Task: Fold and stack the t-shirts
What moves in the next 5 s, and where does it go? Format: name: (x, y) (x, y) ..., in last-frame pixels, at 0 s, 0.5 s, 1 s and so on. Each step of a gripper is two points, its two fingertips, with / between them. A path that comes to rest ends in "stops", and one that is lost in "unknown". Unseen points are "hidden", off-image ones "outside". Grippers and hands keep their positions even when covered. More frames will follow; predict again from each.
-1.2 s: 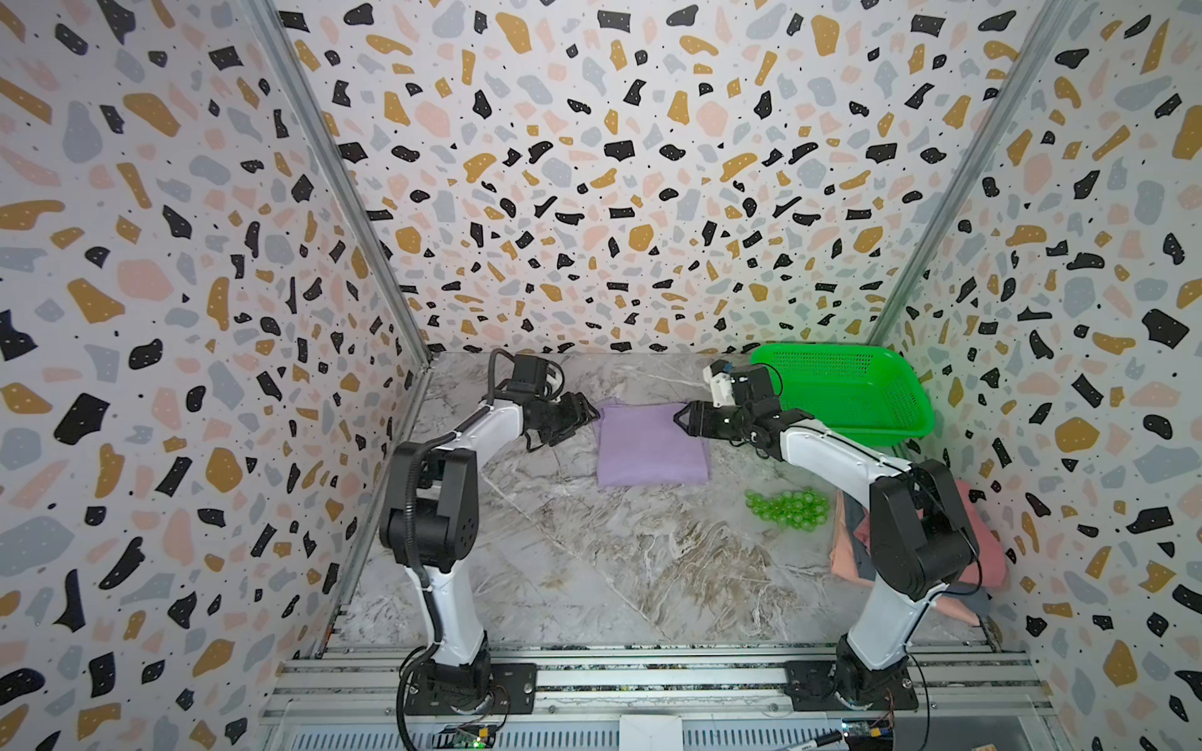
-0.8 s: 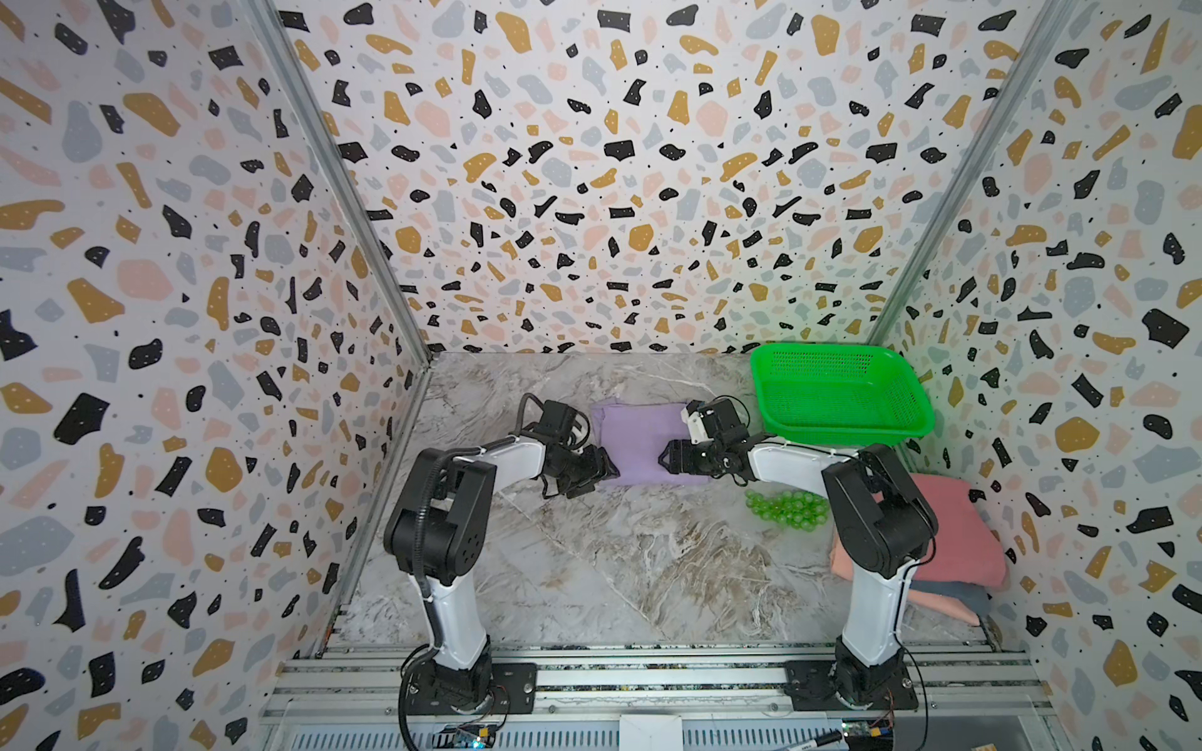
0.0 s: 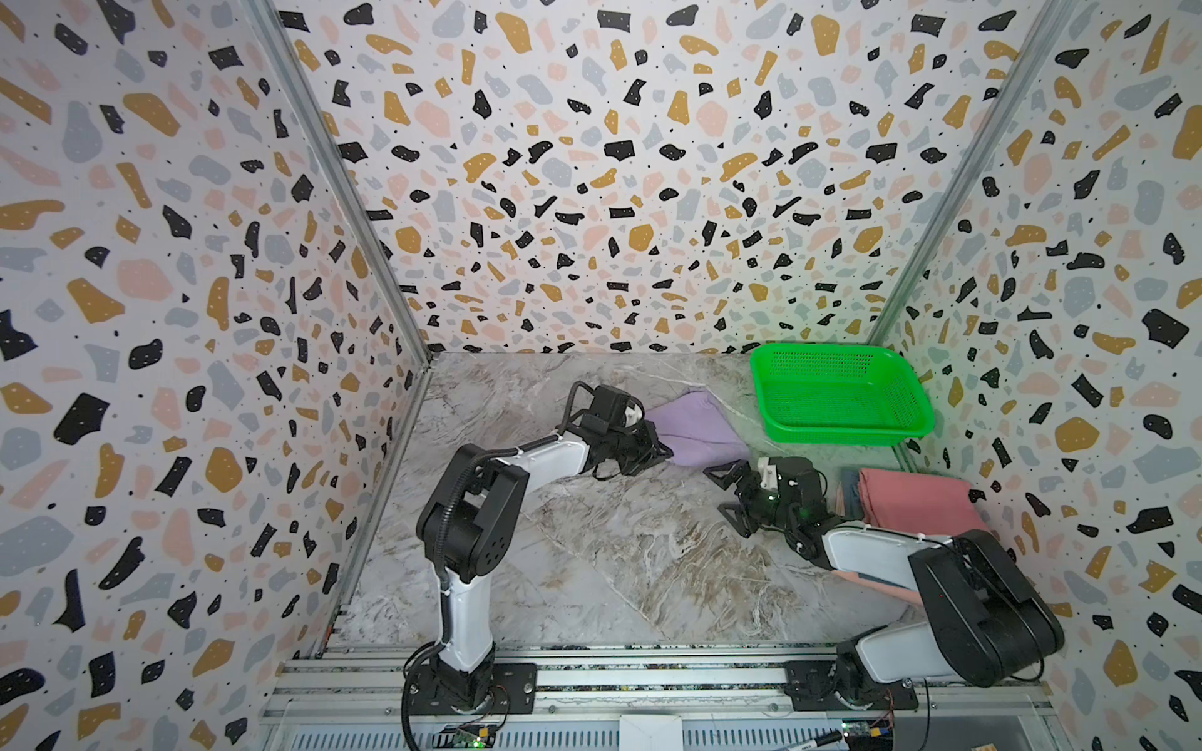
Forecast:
folded purple t-shirt: (695, 430) (697, 440) (687, 456) (687, 453) (756, 420) (871, 399) (897, 456) (903, 513) (905, 513) stops
robot's left gripper: (673, 454)/(673, 454) (682, 461)/(682, 461) (670, 489)/(674, 486) (643, 478)/(662, 467) (635, 435)/(659, 426) (634, 433)/(657, 423) (638, 441)/(660, 431) (640, 442)/(661, 431) (640, 442)/(661, 431) (611, 411)/(634, 400) (565, 393)/(590, 380)
robot's right gripper: (706, 471)/(718, 506) (701, 452)/(704, 488) (693, 477)/(694, 481) (703, 467)/(704, 469) (747, 387)/(749, 388) (905, 379)/(906, 381) (927, 397)/(928, 399) (920, 516)/(932, 558) (970, 498)/(984, 547) (917, 501)/(929, 538) (938, 498)/(959, 538)

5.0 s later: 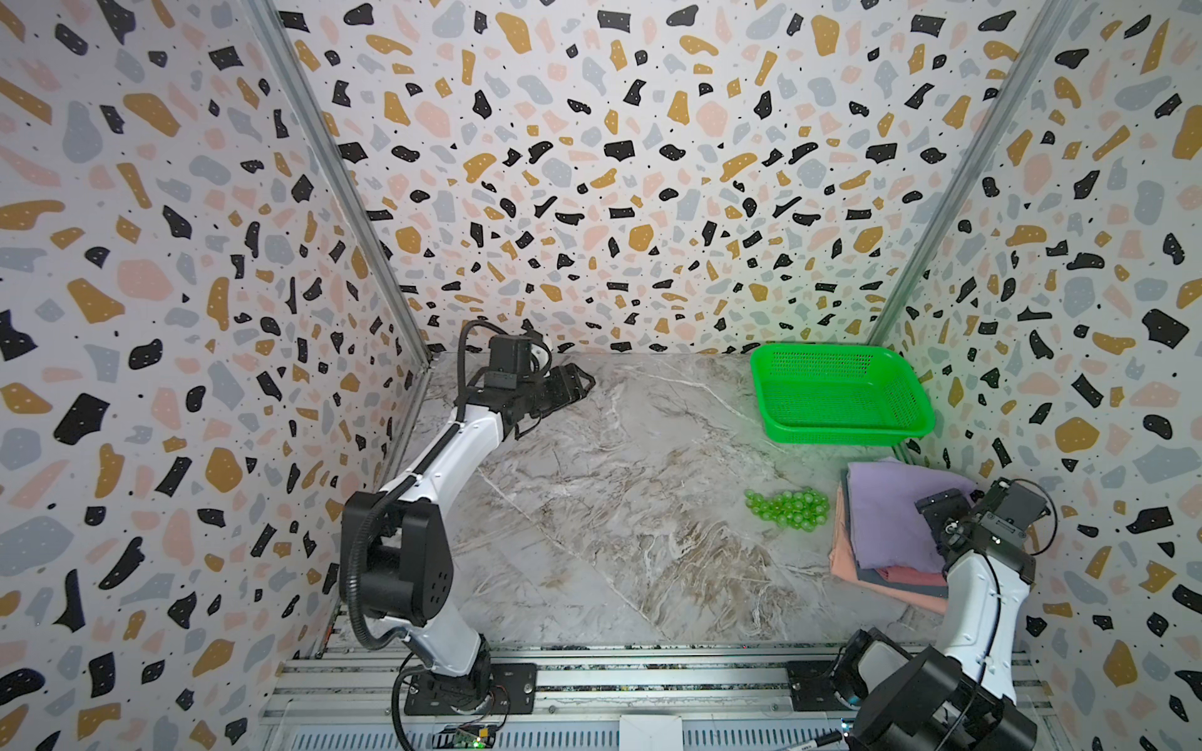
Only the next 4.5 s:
robot's left gripper: (568, 393)/(592, 380) (537, 391)/(563, 377) (460, 370)/(507, 353) (423, 480)/(473, 460) (431, 488)/(479, 469) (436, 481)/(483, 464) stops
robot's right gripper: (933, 501)/(952, 541) (934, 522)/(956, 562) (889, 400)/(925, 429) (758, 428)/(806, 429) (774, 435)/(824, 435) (811, 456)/(861, 464) (797, 472)/(843, 477) (788, 457)/(833, 457) stops

